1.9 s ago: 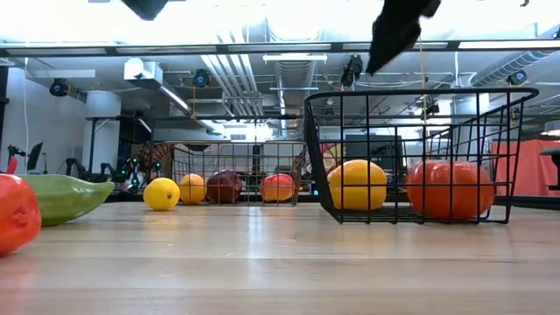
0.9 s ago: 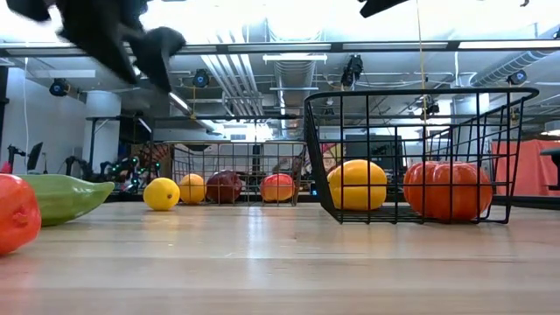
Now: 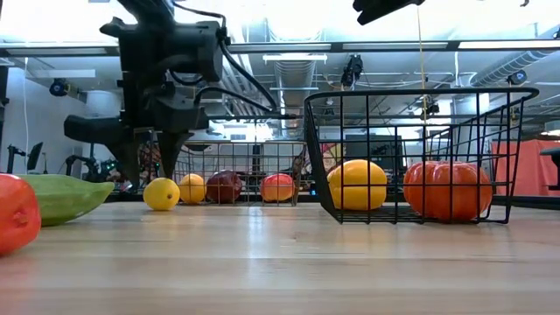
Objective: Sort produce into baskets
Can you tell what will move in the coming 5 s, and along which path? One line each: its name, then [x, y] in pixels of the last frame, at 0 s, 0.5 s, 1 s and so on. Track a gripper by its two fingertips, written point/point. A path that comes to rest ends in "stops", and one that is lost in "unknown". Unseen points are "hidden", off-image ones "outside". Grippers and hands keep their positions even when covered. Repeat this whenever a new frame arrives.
yellow lemon: [161, 194] [162, 194] [155, 194] [149, 194] stops
robot's left gripper: [166, 178]/[136, 186] [174, 179]/[146, 187] [176, 181]/[151, 189] [161, 185]/[134, 190] [131, 149]/[113, 147] [140, 126]/[163, 120] [120, 156]/[151, 156] [114, 179]/[153, 180] [127, 173]/[165, 171] stops
robot's right gripper: [354, 21]/[358, 32] [356, 26]/[359, 36] [359, 39]/[363, 47] [359, 39]/[363, 46] [359, 22]/[364, 38] [354, 5]/[358, 23] [353, 9]/[354, 20] outside/[370, 6] outside/[381, 12] outside/[383, 13] outside/[383, 13]

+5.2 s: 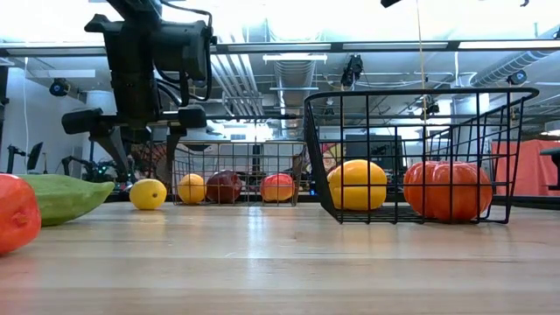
yellow lemon: [148, 194] [144, 194] [141, 194] [141, 184] [140, 157] [200, 126] [248, 111] [248, 160] [261, 190] [256, 192] [256, 192]
robot's left gripper: [128, 172]/[166, 170] [121, 187]/[159, 188] [121, 196]/[155, 199] [125, 197]/[152, 200] [125, 156]/[148, 163] [216, 76]/[219, 78] [242, 117]/[244, 119] [238, 153]/[238, 157] [241, 146]/[242, 153] [236, 80]/[236, 79] [145, 47]/[138, 34]
robot's right gripper: outside/[383, 13] outside/[383, 13] outside/[383, 13] outside/[383, 13] outside/[383, 13] outside/[381, 12] outside/[382, 13] outside/[382, 14] outside/[382, 15] [380, 3]/[376, 23] [347, 21]/[347, 40]

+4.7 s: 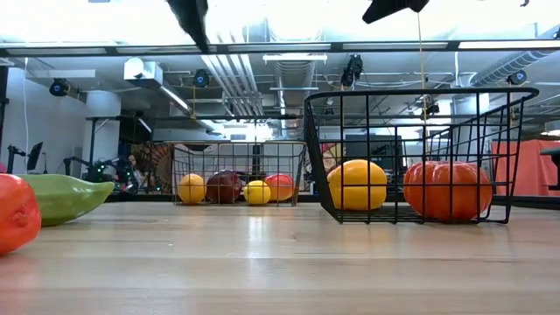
long green vegetable: [53, 199] [53, 199] [53, 199] [53, 199] [53, 199] [86, 161] [141, 99] [204, 40] [292, 4] [341, 19] [348, 79]
robot's left gripper: [205, 54]/[201, 45] [105, 65]/[101, 52] [77, 126]/[79, 124] [58, 148]/[72, 151] [59, 173]/[72, 183] [60, 196]/[65, 214] [86, 184]/[89, 194] [225, 6]/[240, 4] outside outside [355, 65]/[369, 55]
robot's right gripper: [365, 12]/[363, 31] [342, 9]/[343, 31] [340, 4]/[341, 27] [340, 5]/[342, 28] [338, 8]/[340, 29] [338, 8]/[340, 29] [338, 9]/[340, 29] outside/[359, 2] outside outside outside

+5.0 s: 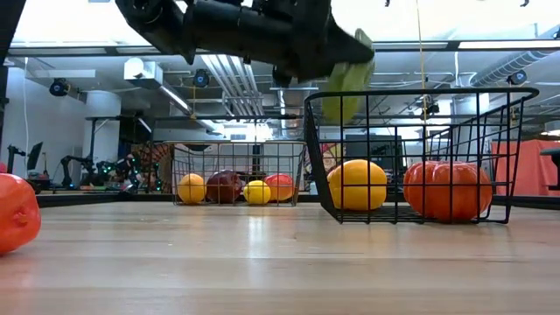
long green vegetable: [348, 79] [374, 174] [391, 194] stops
robot's left gripper: [355, 65]/[369, 55] [352, 75]/[370, 61] [320, 28]/[329, 6] [137, 23]/outside outside outside outside outside outside outside [64, 117]/[47, 116]

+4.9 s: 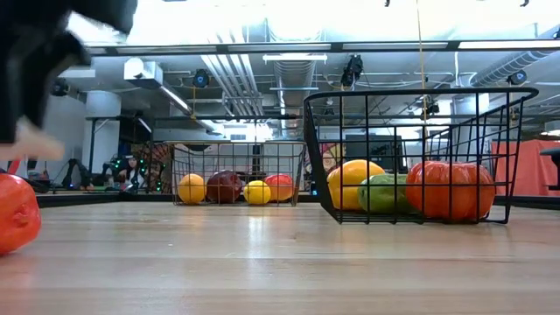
white garlic bulb: [19, 142] [117, 59] [202, 9] [247, 19] [251, 22] hidden hidden hidden [234, 81] [230, 115] [233, 133]
robot's left gripper: [28, 141]/[9, 142] [180, 20]/[171, 16] outside [263, 30]/[263, 28] [256, 7]/[257, 2] [255, 3]/outside outside outside [238, 76]/[245, 75] [234, 129]/[239, 127] [230, 137]/[235, 136]
robot's right gripper: outside outside outside outside outside outside outside outside outside outside outside/[340, 4]

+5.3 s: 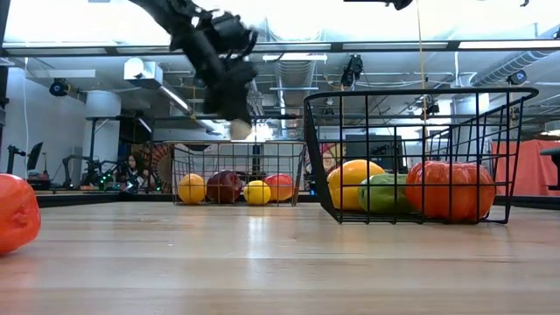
white garlic bulb: [240, 129] [319, 31] [329, 16] [333, 6] [337, 2] [338, 4] [357, 31] [399, 94] hidden hidden hidden
robot's left gripper: [248, 129]/[252, 126] [327, 25]/[328, 16] [334, 6]/outside outside outside outside [312, 11]/outside [233, 40]/[232, 11] [160, 105]/[165, 84] [29, 113]/[29, 99] outside
robot's right gripper: outside/[340, 5] [344, 22]/[348, 32] [342, 19]/[347, 31] [334, 6]/[340, 18] outside/[336, 8] outside/[336, 6] [349, 29]/[351, 36] [401, 105]/[407, 110] stops

